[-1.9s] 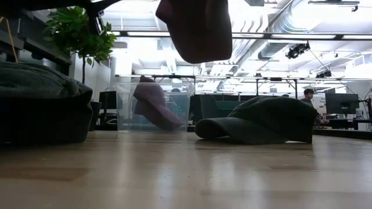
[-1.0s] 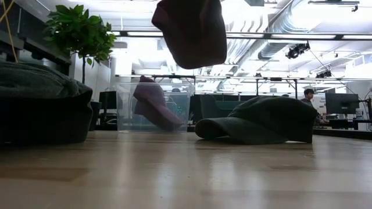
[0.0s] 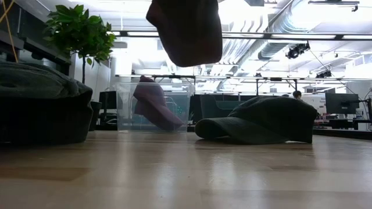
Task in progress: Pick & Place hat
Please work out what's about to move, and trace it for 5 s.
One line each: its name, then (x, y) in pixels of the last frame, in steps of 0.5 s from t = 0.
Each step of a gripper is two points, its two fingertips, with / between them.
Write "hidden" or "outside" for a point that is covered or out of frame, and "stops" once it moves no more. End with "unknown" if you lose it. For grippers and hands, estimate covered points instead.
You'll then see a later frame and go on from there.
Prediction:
maroon baseball cap: (186, 23) (186, 23) (181, 24) (173, 27) (169, 24) (172, 8) (176, 2) stops
robot's left gripper: outside outside outside (181, 7)/(181, 7) (182, 4)/(182, 4) outside outside outside outside outside outside

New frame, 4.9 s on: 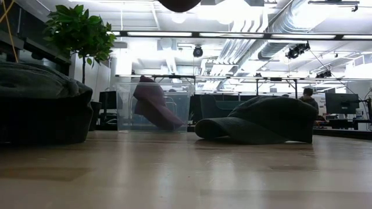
maroon baseball cap: (176, 0) (176, 0) (176, 0) (176, 0) (176, 0) (176, 0) (177, 0) (181, 11) (190, 16) (200, 12) (205, 12)

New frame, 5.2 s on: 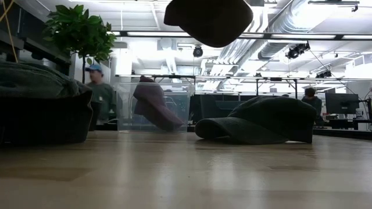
maroon baseball cap: (208, 13) (206, 13) (200, 12) (196, 14) (193, 16) (177, 21) (169, 28) (163, 42) (165, 56) (166, 61) (162, 64)
robot's left gripper: outside outside outside outside outside outside (174, 6)/(174, 6) (168, 22)/(168, 22) (170, 36)/(170, 36) (168, 48)/(168, 48) (164, 49)/(164, 49)
robot's right gripper: outside outside outside outside outside outside/(185, 3) outside/(216, 6) outside/(240, 5) stops

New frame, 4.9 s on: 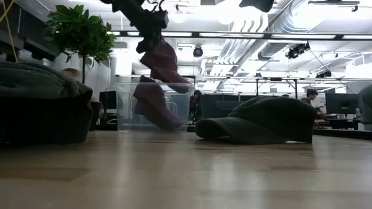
maroon baseball cap: (164, 64) (155, 64) (159, 76) (158, 84) (156, 91) stops
robot's left gripper: (165, 48)/(165, 48) (161, 47)/(161, 47) (164, 57)/(164, 57) (168, 65)/(168, 65) (164, 73)/(164, 73) (161, 78)/(161, 78) (155, 80)/(155, 80) (160, 71)/(160, 73) (153, 71)/(151, 79) (148, 62)/(148, 70) (154, 52)/(162, 53)

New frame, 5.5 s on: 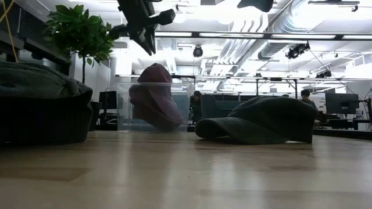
robot's left gripper: (155, 53)/(155, 53) (156, 61)/(156, 61) (151, 80)/(151, 80) (145, 79)/(145, 79) (157, 56)/(157, 56) (158, 71)/(158, 71) (147, 82)/(147, 82) (157, 63)/(157, 63) (146, 30)/(146, 30) (133, 16)/(133, 16) (92, 33)/(92, 33)
robot's right gripper: outside/(238, 7) outside/(238, 8) outside/(238, 8) outside/(238, 8) outside/(238, 8) outside/(238, 8) outside/(238, 8) outside/(238, 8) outside/(241, 8) outside/(251, 2) outside

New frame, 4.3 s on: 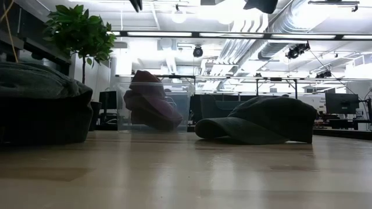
dark gray baseball cap: (36, 105) (36, 105) (36, 105) (36, 105) (36, 105) (36, 105) (36, 105) (36, 105) (36, 105) (36, 105) (43, 110)
robot's left gripper: (141, 13)/(141, 13) (112, 29)/(112, 29) (50, 37)/(50, 37) outside outside outside outside outside outside outside outside
robot's right gripper: outside/(245, 8) outside outside/(282, 11) (288, 1)/(282, 18) outside/(280, 15) outside/(280, 15) outside/(279, 14) outside/(276, 14) stops

